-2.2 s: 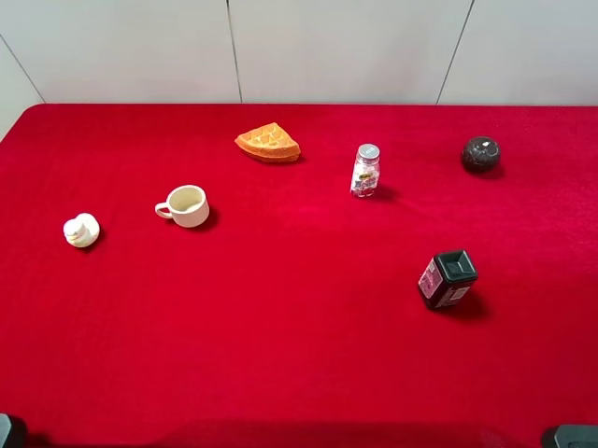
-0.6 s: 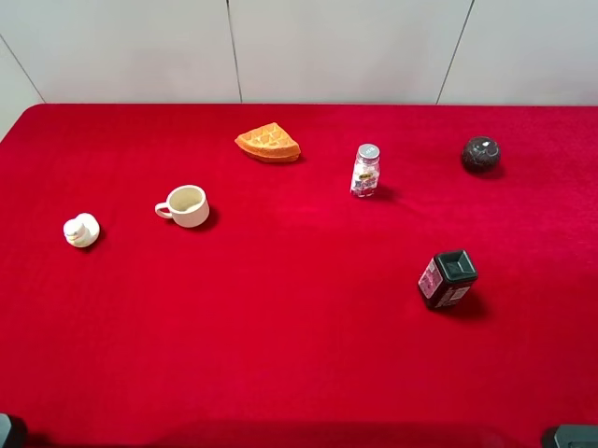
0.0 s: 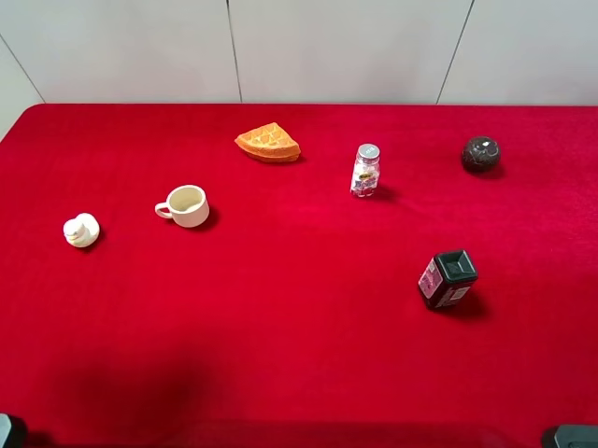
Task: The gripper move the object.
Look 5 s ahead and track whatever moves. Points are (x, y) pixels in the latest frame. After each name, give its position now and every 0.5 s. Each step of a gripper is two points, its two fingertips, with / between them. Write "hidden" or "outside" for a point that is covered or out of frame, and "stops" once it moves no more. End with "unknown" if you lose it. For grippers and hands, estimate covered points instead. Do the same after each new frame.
black robot gripper: outside (0, 178)/(17, 185) (0, 194)/(50, 200) (4, 211)/(79, 217) (17, 224)/(95, 230) (33, 233)/(106, 240) (41, 233)/(111, 237) (48, 233)/(104, 237) (55, 233)/(97, 236) (59, 234)/(94, 237) (56, 230)/(91, 233)

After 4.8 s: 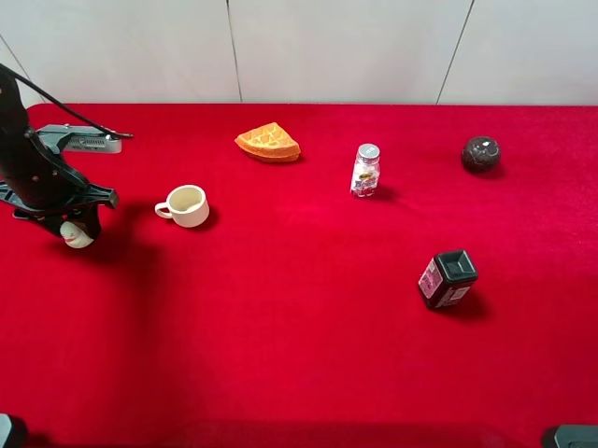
white toy duck: (78, 232) (65, 219) (45, 189) (87, 172) (128, 154) (188, 167) (254, 190) (320, 213) (360, 241) (374, 267) (374, 280)
black robot gripper: (60, 234)/(94, 237) (48, 222)/(84, 224) (24, 194)/(65, 196) (67, 176)/(107, 179) (110, 157)/(148, 163) (172, 170)/(207, 177) (240, 191)/(273, 201) (307, 213)/(338, 226) (348, 240)/(377, 253) (362, 264)/(391, 277) (362, 276)/(391, 288)

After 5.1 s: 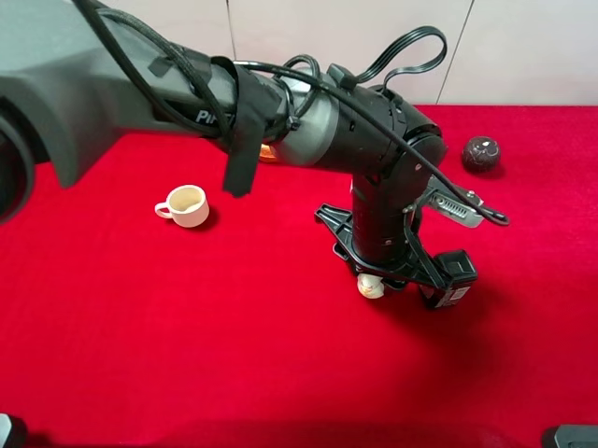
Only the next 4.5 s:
black robot gripper: (361, 277)/(391, 289) (356, 274)/(394, 291) (352, 271)/(398, 292) (344, 264)/(408, 296) (317, 205)/(397, 252) (288, 143)/(386, 206) (203, 84)/(325, 155) (34, 30)/(188, 96) (0, 62)/(57, 117) outside

